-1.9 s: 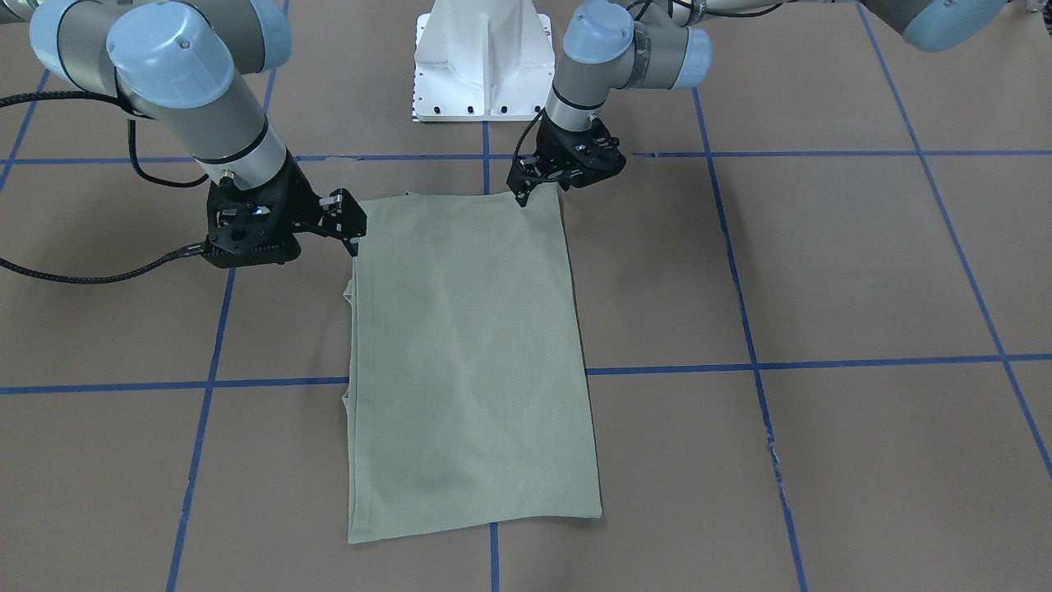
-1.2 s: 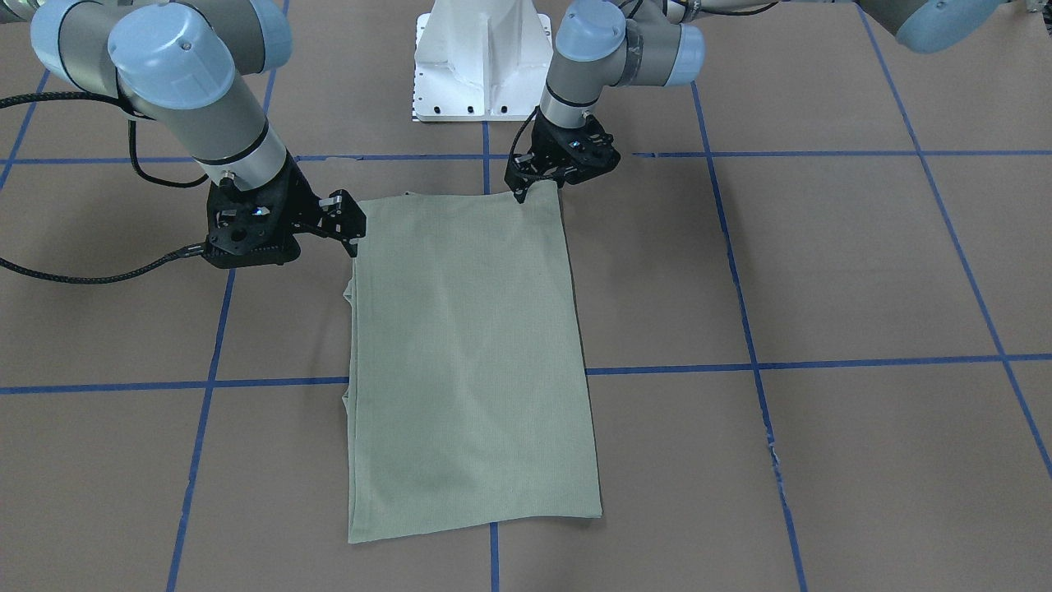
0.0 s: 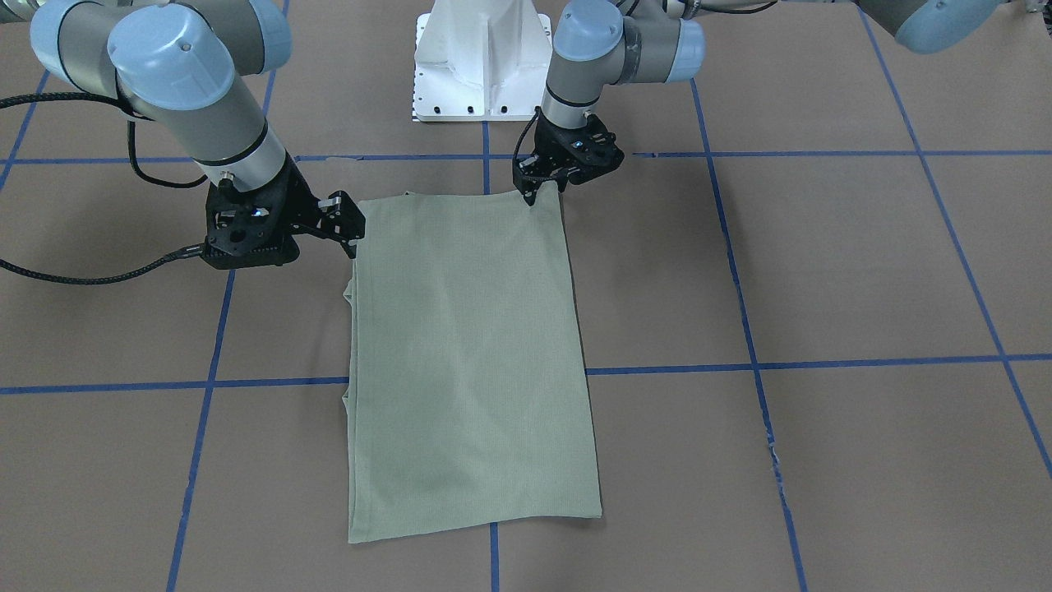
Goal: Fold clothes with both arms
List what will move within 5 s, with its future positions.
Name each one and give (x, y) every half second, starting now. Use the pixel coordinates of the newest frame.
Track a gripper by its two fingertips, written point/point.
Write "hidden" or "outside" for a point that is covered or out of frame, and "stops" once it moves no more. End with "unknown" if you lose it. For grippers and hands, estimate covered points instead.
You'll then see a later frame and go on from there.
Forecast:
green shirt: (468, 362) (468, 362) (468, 362) (469, 359) (471, 354) (472, 349) (473, 344) (474, 340) stops
robot's left gripper: (557, 190)/(529, 202) (554, 190)/(528, 201) (541, 197)/(539, 198) (541, 179)/(539, 179) (542, 169)/(539, 170) (541, 168)/(538, 169) (538, 165)/(535, 166) (535, 159)/(532, 160) stops
robot's right gripper: (352, 254)/(285, 261) (349, 255)/(282, 261) (348, 254)/(282, 261) (350, 237)/(284, 242) (392, 190)/(334, 187) (416, 175)/(367, 162) (419, 185)/(379, 162) (415, 196)/(377, 171) stops

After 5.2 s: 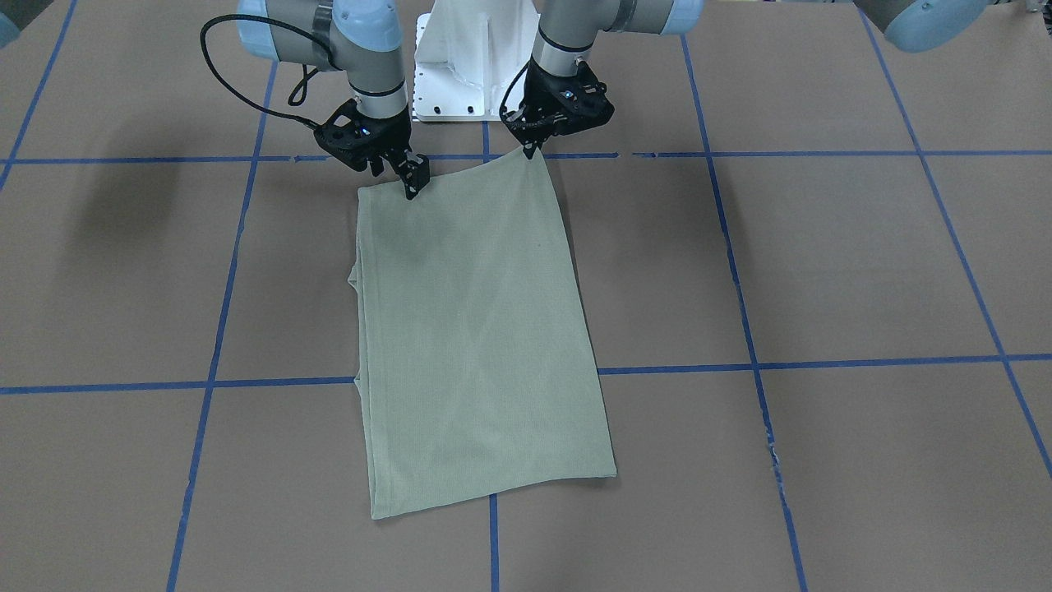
green shirt: (475, 334) (475, 330) (475, 326) (475, 309) (475, 292) (476, 274) (477, 266) (480, 297) (482, 320) (483, 326) (483, 329)
robot's left gripper: (531, 155)/(529, 156) (531, 155)/(528, 155) (532, 155)/(529, 155) (531, 154)/(529, 155) (530, 141)/(527, 141) (534, 93)/(531, 94) (541, 100)/(538, 100) (564, 183)/(561, 183) (564, 254)/(562, 255) (572, 285)/(570, 286) (590, 344)/(572, 353)
robot's right gripper: (414, 197)/(378, 173) (408, 196)/(384, 180) (401, 190)/(395, 185) (405, 180)/(403, 179) (413, 155)/(412, 155) (414, 117)/(413, 116) (413, 126)/(411, 125) (403, 203)/(402, 202) (408, 279)/(406, 278) (410, 317)/(409, 316) (421, 362)/(412, 354)

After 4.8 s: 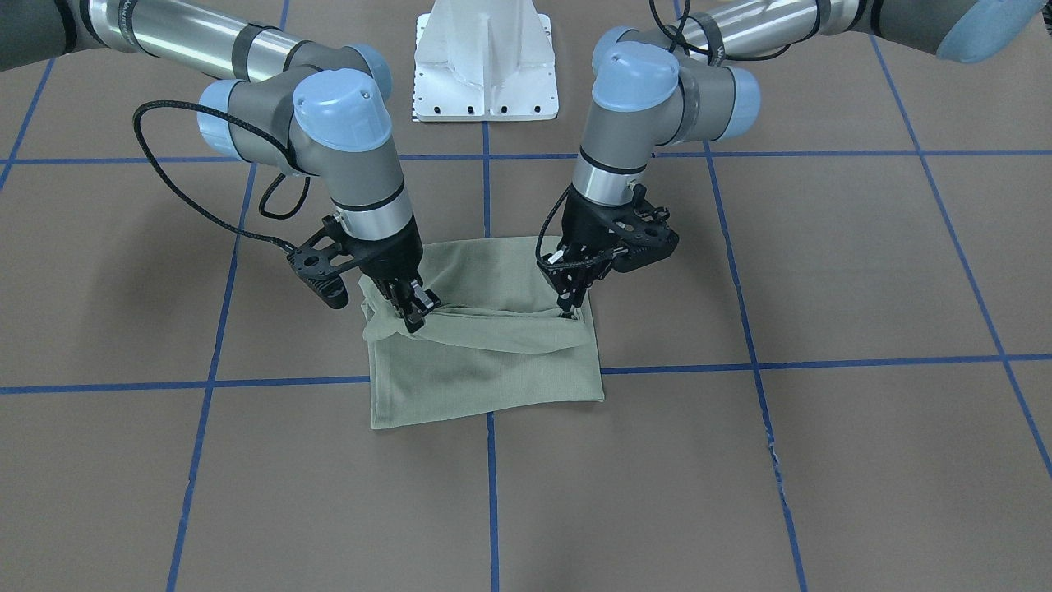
robot's left gripper: (573, 306)/(566, 309) (638, 382)/(597, 402) (683, 394)/(627, 416) (832, 407)/(767, 416) outside/(973, 357) outside outside outside outside stops
robot's right gripper: (415, 329)/(414, 328) (416, 407)/(391, 380) (420, 410)/(379, 371) (349, 414)/(290, 386) (63, 408)/outside outside outside outside outside outside outside

